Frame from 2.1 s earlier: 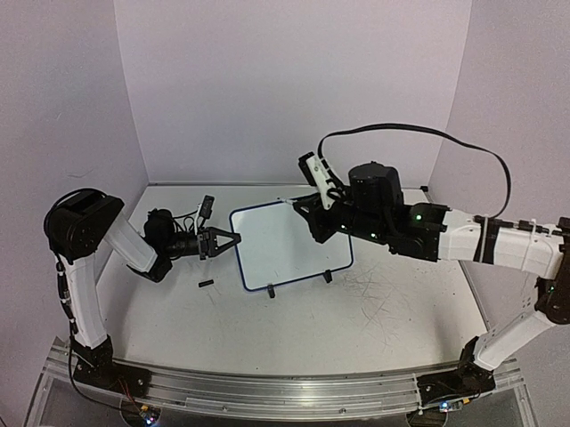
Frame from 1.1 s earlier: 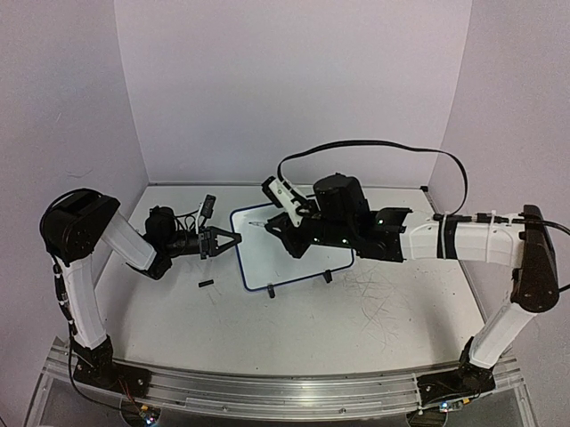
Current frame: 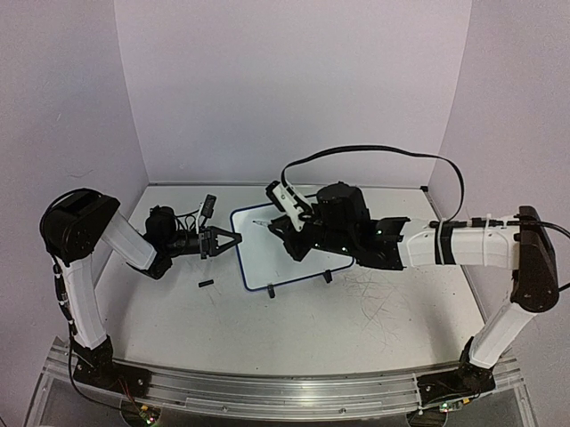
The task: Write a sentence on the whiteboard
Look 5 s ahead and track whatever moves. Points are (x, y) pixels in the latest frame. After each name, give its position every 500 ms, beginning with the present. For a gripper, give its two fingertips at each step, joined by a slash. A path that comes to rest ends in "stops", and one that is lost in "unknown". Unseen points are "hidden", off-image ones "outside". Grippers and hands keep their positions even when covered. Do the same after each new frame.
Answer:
white marker pen: (271, 226) (260, 222) (258, 227) (258, 224) (258, 225) (258, 225) (257, 228) (258, 229) (258, 233) (258, 239) (259, 242)
right gripper: (268, 228)/(272, 222) (257, 224)/(261, 219) (256, 228)/(259, 222) (256, 225)/(259, 220) (256, 226)/(259, 221) (256, 226)/(259, 221) (254, 229)/(257, 223) (254, 230)/(258, 224) (255, 234)/(258, 229) (255, 240)/(258, 234) (256, 242)/(259, 237)

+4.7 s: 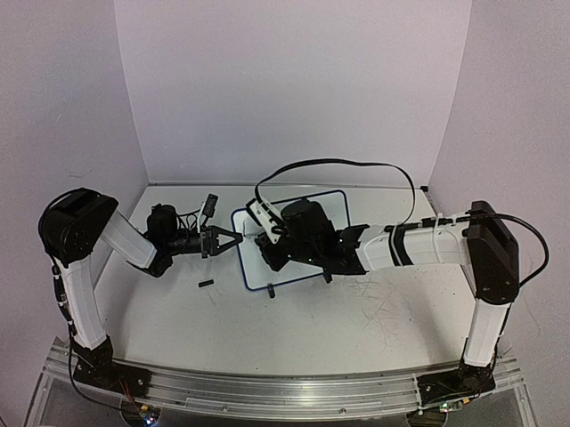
white marker pen: (258, 240) (260, 243) (261, 235) (259, 234) (257, 233) (258, 235) (259, 234) (262, 234) (266, 230) (267, 224) (266, 223)
right gripper: (255, 241)/(258, 236) (256, 244)/(260, 238) (257, 236)/(261, 231) (255, 235)/(259, 229) (254, 234)/(257, 229) (255, 236)/(258, 230) (256, 235)/(259, 230) (258, 235)/(262, 230) (263, 231)/(266, 225) (263, 225)/(267, 220) (263, 224)/(266, 219)

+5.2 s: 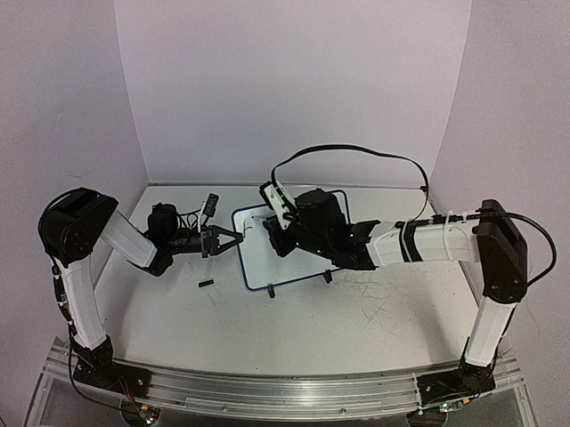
white marker pen: (266, 223) (266, 224) (266, 225) (266, 226) (266, 230) (266, 233) (266, 239) (266, 239) (264, 240) (264, 238) (265, 227)
right gripper: (263, 224)/(266, 219) (263, 225)/(266, 220) (263, 226)/(266, 220) (263, 227)/(266, 222) (263, 230)/(266, 225) (263, 234)/(266, 229) (263, 240)/(266, 235) (262, 240)/(266, 235) (260, 241)/(264, 236) (260, 239)/(264, 234) (262, 228)/(265, 223)

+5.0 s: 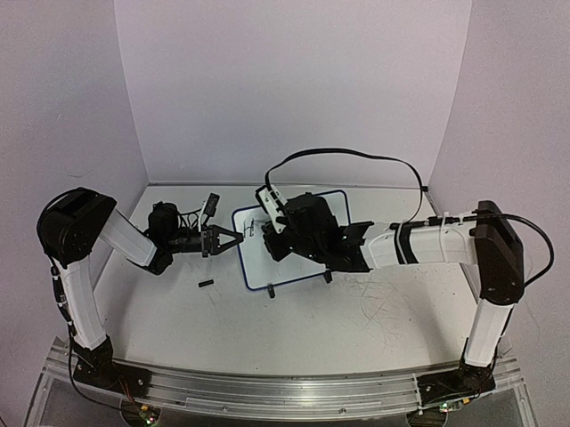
white marker pen: (265, 228) (274, 221) (276, 230) (277, 230) (276, 230) (274, 230) (272, 231) (271, 234) (271, 237) (274, 238) (276, 236)
right gripper: (261, 229)/(265, 223) (270, 222)/(275, 217) (272, 231)/(276, 225) (273, 231)/(278, 226) (272, 230)/(277, 225) (271, 231)/(275, 225) (268, 232)/(273, 227) (267, 235)/(272, 230) (268, 238)/(272, 232) (270, 239)/(275, 234) (273, 237)/(277, 232)

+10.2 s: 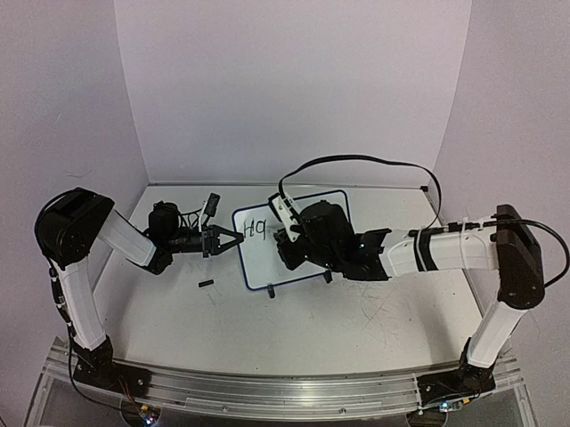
white marker pen: (277, 235) (278, 225) (278, 226) (276, 228) (279, 226) (282, 228) (283, 231) (280, 232) (278, 233) (282, 232) (288, 230)
right gripper: (273, 236)/(278, 230) (274, 226)/(279, 221) (274, 227)/(279, 222) (273, 229)/(277, 224) (276, 227)/(280, 222) (278, 229)/(283, 224) (279, 232)/(283, 226) (277, 233)/(281, 227) (274, 234)/(279, 228) (279, 233)/(283, 227) (284, 231)/(289, 226)

